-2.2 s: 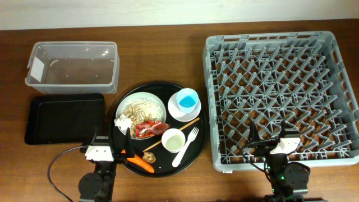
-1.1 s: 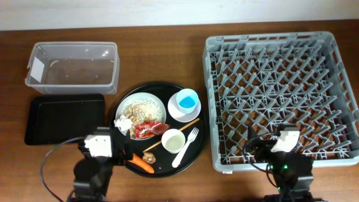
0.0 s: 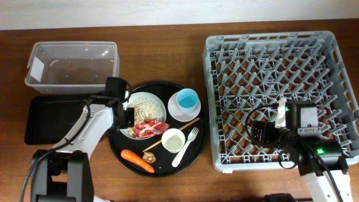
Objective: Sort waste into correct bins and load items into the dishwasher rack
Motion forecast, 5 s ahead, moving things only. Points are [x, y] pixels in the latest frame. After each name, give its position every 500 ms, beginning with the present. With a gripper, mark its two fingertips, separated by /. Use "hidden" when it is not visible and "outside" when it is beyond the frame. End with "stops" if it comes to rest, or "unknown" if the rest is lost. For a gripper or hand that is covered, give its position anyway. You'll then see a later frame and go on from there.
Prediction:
red wrapper: [151, 129] [151, 129] [151, 129] [151, 129] [146, 123] [136, 109] [104, 76] [105, 76] hidden [105, 76] [105, 76]
white cup: [173, 140] [173, 140] [173, 140] [173, 140] [173, 140] [173, 140] [173, 140] [173, 140] [181, 111] [195, 99] [202, 105]
robot's left gripper: [121, 123]/[126, 123] [97, 69]/[97, 69] [106, 88]/[124, 84] [142, 133]/[159, 136] [146, 125]/[158, 128] [142, 102]/[142, 102] [85, 60]/[101, 56] [147, 134]/[166, 135] [162, 140]/[162, 140] [181, 97]/[181, 97] [190, 104]/[190, 104]
robot's right gripper: [253, 129]/[282, 131] [253, 129]/[282, 131] [253, 128]/[282, 131] [253, 129]/[282, 131] [253, 129]/[282, 132] [253, 129]/[282, 132] [253, 129]/[283, 132] [247, 132]/[276, 135] [248, 132]/[276, 135] [215, 118]/[216, 99] [216, 115]/[212, 100]

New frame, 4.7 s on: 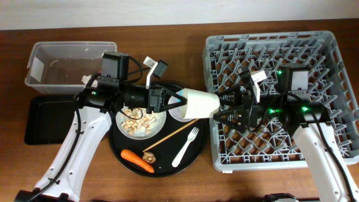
white cup: [200, 104] [204, 106] [210, 105] [311, 108] [335, 114] hidden hidden hidden hidden [334, 114] [334, 114]
blue cup: [187, 100] [187, 100] [187, 100] [187, 100] [187, 100] [187, 100] [188, 101] [188, 98] [187, 88] [191, 91] [212, 95]
robot's left gripper: [186, 101]/[186, 101] [190, 104]/[190, 104] [175, 105]/[181, 106] [129, 113]/[139, 112] [129, 113]/[139, 112] [127, 109]/[145, 107] [171, 95]/[183, 96] [172, 101]/[172, 101] [176, 82]/[176, 82] [180, 85]/[180, 85] [184, 86]/[184, 86]
robot's right gripper: [215, 116]/[213, 99] [210, 119]/[206, 105] [205, 111]/[208, 104] [320, 104]/[335, 114] [332, 100]/[353, 122] [283, 90]/[305, 103] [250, 108]/[276, 112] [250, 108]/[276, 112] [217, 94]/[219, 85] [196, 110]/[192, 96] [195, 107]/[194, 97]

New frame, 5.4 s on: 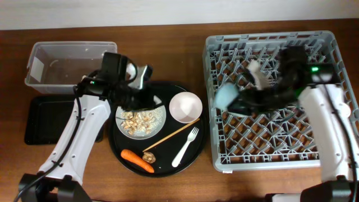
blue cup: [230, 98] [276, 115] [312, 129] stops
pink bowl: [186, 108] [186, 108] [186, 108] [186, 108] [186, 108] [186, 109] [183, 111] [182, 112] [182, 114] [186, 109] hidden
robot's left gripper: [163, 99]/[170, 97] [126, 112]/[136, 111] [126, 112]/[136, 111] [122, 114]/[139, 112] [115, 117]/[132, 114] stops
robot's right gripper: [226, 109]/[236, 108] [316, 123]/[331, 133] [305, 120]/[329, 137] [198, 104]/[217, 94] [187, 106]/[201, 98] [186, 106]/[201, 97] [190, 112]/[198, 106] [194, 108]/[199, 105] [196, 108]/[196, 107] [195, 111]/[198, 110] [290, 51]/[290, 51]

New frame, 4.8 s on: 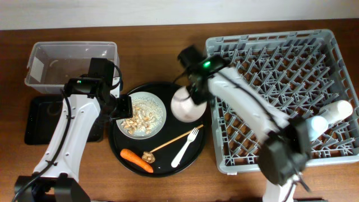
pink bowl: [188, 104] hidden hidden [290, 66] hidden hidden hidden hidden hidden hidden hidden
light grey plate: [141, 116] [141, 116] [141, 116] [141, 116] [141, 116] [140, 116] [136, 115] [128, 113] [107, 109] [84, 105] [77, 98]
rice and peanut shells: [141, 116] [141, 116] [141, 116] [141, 116] [141, 116] [140, 116] [136, 116] [127, 112] [106, 115] [82, 120] [74, 122]
robot's left gripper: [115, 117]/[132, 114] [115, 116]/[132, 113] [115, 116]/[132, 113] [115, 116]/[132, 113] [119, 112]/[136, 109] [163, 123]/[178, 126] [164, 122]/[165, 122] [152, 118]/[152, 118] [114, 104]/[114, 104] [90, 93]/[90, 93] [76, 87]/[76, 87]
robot's right gripper: [203, 96]/[204, 96] [336, 56]/[336, 56] [315, 60]/[315, 60] [284, 77]/[303, 72] [221, 105]/[247, 102] [233, 110]/[261, 107] [234, 113]/[262, 110] stops

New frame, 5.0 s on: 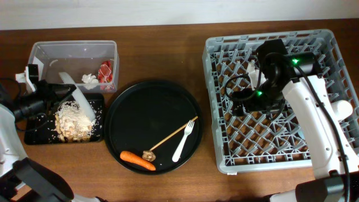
light grey plate: [77, 97] [122, 102] [153, 111] [160, 114] hidden [251, 65] [246, 67] [236, 72] stops
white plastic fork: [183, 141] [183, 141] [183, 141] [184, 141] [184, 140] [184, 140] [184, 140] [184, 140] [185, 135] [195, 128] [223, 133]
robot's left gripper: [76, 87]/[76, 87] [97, 90]/[97, 90] [166, 115]/[177, 119] [82, 110]/[103, 103] [82, 110]/[103, 103] [82, 110]/[104, 103] [82, 110]/[104, 102] [89, 112]/[113, 106] stops
robot's right gripper: [234, 113]/[263, 111] [234, 114]/[263, 112] [234, 114]/[263, 112] [166, 116]/[186, 110] [206, 86]/[206, 86] [273, 74]/[273, 74] [234, 69]/[267, 75] [172, 131]/[199, 128] [181, 138]/[192, 139] [208, 109]/[211, 109] [214, 104]/[229, 102]

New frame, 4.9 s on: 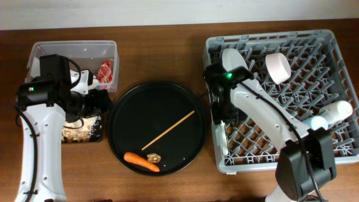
wooden chopstick: [168, 130] [168, 130] [202, 121] [235, 112] [230, 119] [225, 125] stops
carrot: [141, 162] [141, 162] [142, 162] [142, 162] [142, 162] [142, 162] [143, 160] [118, 143] [72, 126] [66, 136] [63, 139]
brown food lump: [154, 158] [154, 158] [161, 162] [168, 165] [168, 165] [168, 165] [168, 165] [166, 166] [165, 166] stops
robot's left gripper: [89, 113]/[113, 106] [89, 113]/[113, 106] [89, 113]/[113, 106] [89, 113]/[113, 106] [89, 113]/[113, 106] [133, 164]/[155, 147] [135, 167]/[154, 147] [137, 151]/[142, 146] [53, 132]/[56, 125] [85, 127]/[107, 109] [151, 162]/[175, 166]
robot's right gripper: [221, 122]/[235, 120] [161, 127]/[175, 131] [167, 130]/[168, 130] [232, 103]/[232, 103] [222, 108]/[241, 105] [263, 99]/[295, 105] [262, 100]/[294, 106] stops

